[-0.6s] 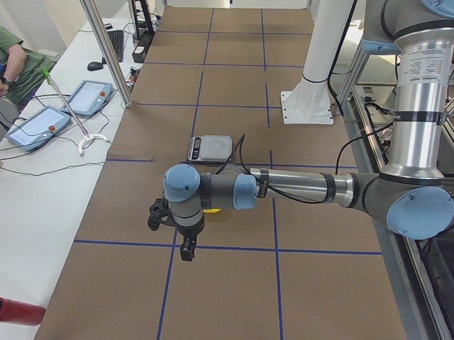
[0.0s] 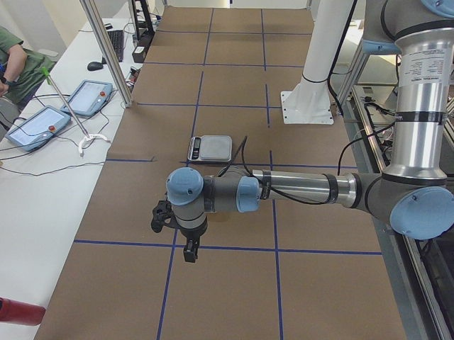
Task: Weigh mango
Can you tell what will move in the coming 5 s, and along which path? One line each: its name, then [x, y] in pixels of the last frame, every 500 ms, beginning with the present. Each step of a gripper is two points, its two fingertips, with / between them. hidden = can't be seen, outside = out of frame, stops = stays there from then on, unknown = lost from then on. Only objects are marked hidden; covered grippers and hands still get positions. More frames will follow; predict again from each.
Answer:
yellow mango: hidden hidden [209, 205] [209, 205] [209, 205] [209, 204] [209, 201] [208, 186] [208, 166] [208, 145] [210, 143]
black robot gripper: [189, 261]/[192, 254] [188, 248]/[190, 241] [189, 236]/[191, 229] [196, 227]/[197, 220] [202, 218]/[204, 211] [206, 212]/[208, 204] [207, 210]/[209, 202] [208, 194]/[209, 186] [209, 173]/[210, 166] [209, 152]/[210, 145] [204, 150]/[205, 143]

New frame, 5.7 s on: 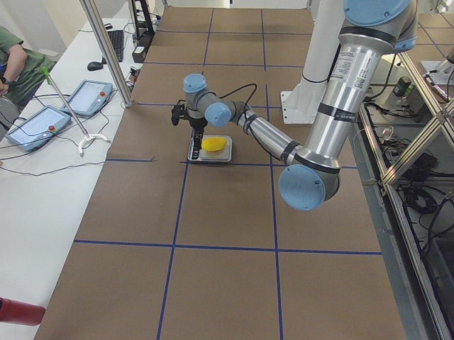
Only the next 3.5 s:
black robot gripper: [196, 151]/[197, 144] [189, 190]/[191, 183] [181, 229]/[184, 222] [180, 254]/[183, 247] [184, 259]/[187, 252] stops

